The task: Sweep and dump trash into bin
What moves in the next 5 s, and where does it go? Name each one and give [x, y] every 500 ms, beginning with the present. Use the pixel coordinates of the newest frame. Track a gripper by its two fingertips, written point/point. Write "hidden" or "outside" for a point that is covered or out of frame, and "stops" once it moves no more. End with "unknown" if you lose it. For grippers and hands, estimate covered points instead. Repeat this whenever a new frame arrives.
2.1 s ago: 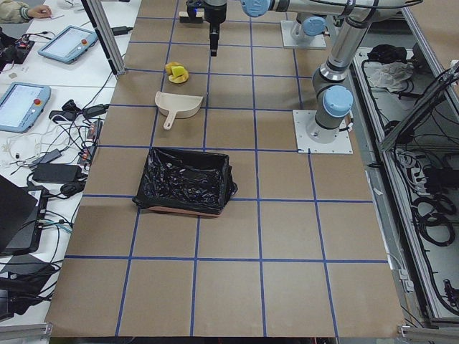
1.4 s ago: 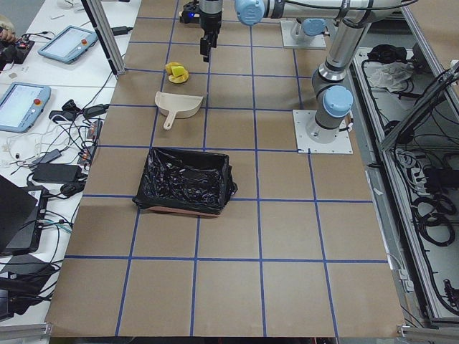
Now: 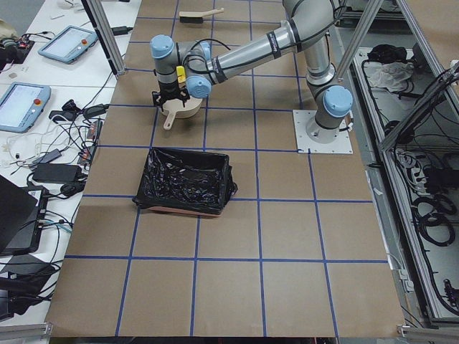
robot's left gripper: [164, 110]/[183, 106] [160, 115]/[180, 114] [162, 119]/[181, 119] [163, 121]/[180, 121] [166, 122]/[177, 122] stops
robot's right gripper: outside [212, 2]/outside [213, 10]/[215, 1] [215, 16]/[215, 8] [216, 17]/[216, 11] [217, 19]/[217, 13] [216, 18]/[216, 13] [216, 18]/[216, 15] [215, 18]/[215, 16] [210, 14]/[210, 12] [206, 21]/[206, 19]

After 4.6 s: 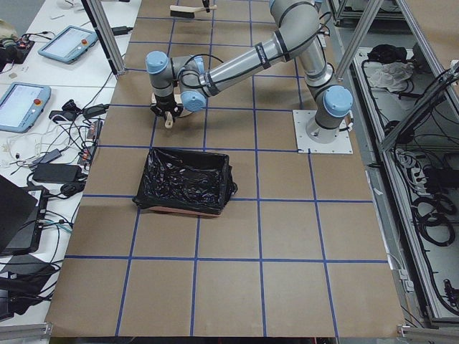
hand brush with black bristles: [188, 11] [187, 23] [185, 34] [184, 46] [181, 54] [181, 61] [181, 67] [181, 74] [181, 80] [181, 79] [180, 73]
robot's right gripper: [208, 15]/[209, 12] [205, 25]/[206, 22] [205, 39]/[206, 36] [206, 47]/[206, 45] [204, 54]/[204, 52] [205, 61]/[206, 58] [207, 70]/[208, 67] [207, 78]/[208, 75] [206, 86]/[207, 83] [207, 89]/[208, 87] [204, 85]/[205, 82]

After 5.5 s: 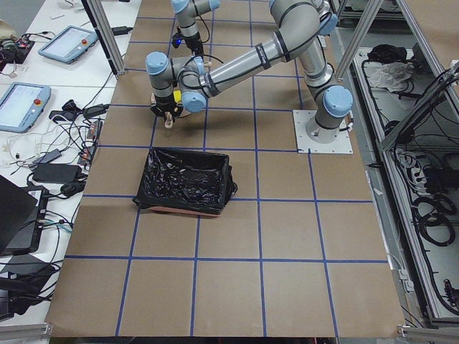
beige dustpan: [175, 105] [174, 103] [173, 103] [171, 104] [168, 106] [166, 108] [166, 123] [166, 142] [178, 164] [188, 174] [199, 176]
hand brush with black bristles: [180, 68] [181, 37] [185, 20] [189, 13] [190, 14] [191, 15] stops
yellow-orange toy potato: hidden hidden hidden hidden hidden [154, 100] [155, 113] [156, 130] [165, 151] [174, 163] [182, 169]
yellow and green sponge: [176, 95] [176, 94] [175, 93] [173, 94] [169, 97] [166, 99] [167, 114] [169, 131] [180, 150] [190, 160] [199, 163]
toy croissant: [177, 100] [177, 99] [176, 98] [175, 99] [174, 102] [173, 105] hidden hidden [195, 166] [200, 167] [208, 170]
robot's left gripper: [167, 121]/[174, 121] [167, 120]/[174, 120] [166, 120]/[173, 120] [165, 121]/[172, 121] [164, 126]/[171, 126] [165, 129]/[173, 128] [174, 145]/[183, 143] [184, 163]/[193, 160] [201, 186]/[210, 181] [220, 199]/[227, 193] [233, 197]/[239, 190]
robot's right gripper: [202, 71]/[203, 68] [203, 41]/[204, 38] [207, 18]/[207, 16] [211, 10]/[211, 8] [211, 13]/[212, 11] [212, 17]/[212, 15] [212, 17]/[213, 15] [212, 18]/[213, 14] [209, 13]/[210, 5] outside outside

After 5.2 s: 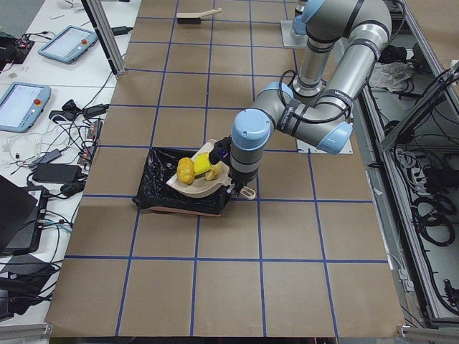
beige dustpan: [203, 176] [210, 178] [216, 179] [223, 181] [226, 182] [228, 182] [229, 183] [230, 184] [229, 184] [217, 179] [205, 173]
yellow-orange toy potato: [186, 171] [192, 173] [199, 176] [198, 179] [193, 179] [185, 176] [178, 173] stops
yellow and green sponge: [202, 164] [208, 166] [213, 167] [216, 172] [219, 175] [221, 176] [224, 177] [225, 178] [224, 181] [218, 187] [212, 194]
toy croissant: [212, 171] [218, 172] [225, 172] [231, 172] [234, 172] [233, 172] [233, 171] [233, 172] [232, 174] [226, 174] [220, 173]
robot's left gripper: [236, 194]/[242, 187] [245, 190]/[250, 183] [251, 191]/[255, 183] [256, 191]/[261, 184] [258, 190]/[263, 182] [259, 189]/[264, 181] [259, 188]/[264, 181] [256, 186]/[262, 179] [254, 187]/[260, 180] [246, 187]/[253, 181] [238, 185]/[246, 179]

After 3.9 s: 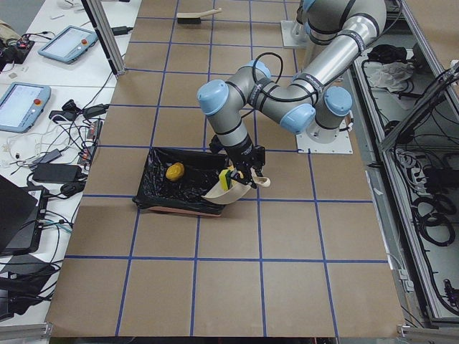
beige dustpan: [230, 185] [219, 180] [207, 174] [197, 165] [192, 142] [187, 118] [183, 98] [182, 101] [181, 105] stops
yellow and green sponge: [225, 180] [219, 186] [213, 193] [208, 198] stops
toy croissant: [232, 174] [227, 174] [221, 173] [217, 173] stops
robot's left gripper: [255, 187]/[261, 180] [247, 187]/[254, 180] [240, 186]/[247, 180] [214, 162]/[222, 156] [184, 119]/[192, 116] [175, 110]/[183, 109] [172, 113]/[180, 113] [169, 117]/[176, 117] [167, 119]/[174, 119] [168, 120]/[175, 121] [168, 121]/[179, 122]

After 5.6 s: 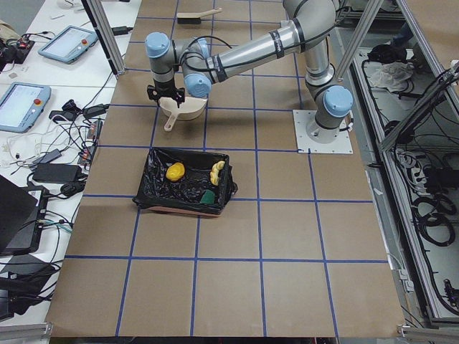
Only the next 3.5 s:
robot's left gripper: [161, 107]/[178, 108] [168, 88]/[186, 82] [182, 63]/[195, 50] [205, 58]/[207, 43] [211, 62]/[209, 46] stops

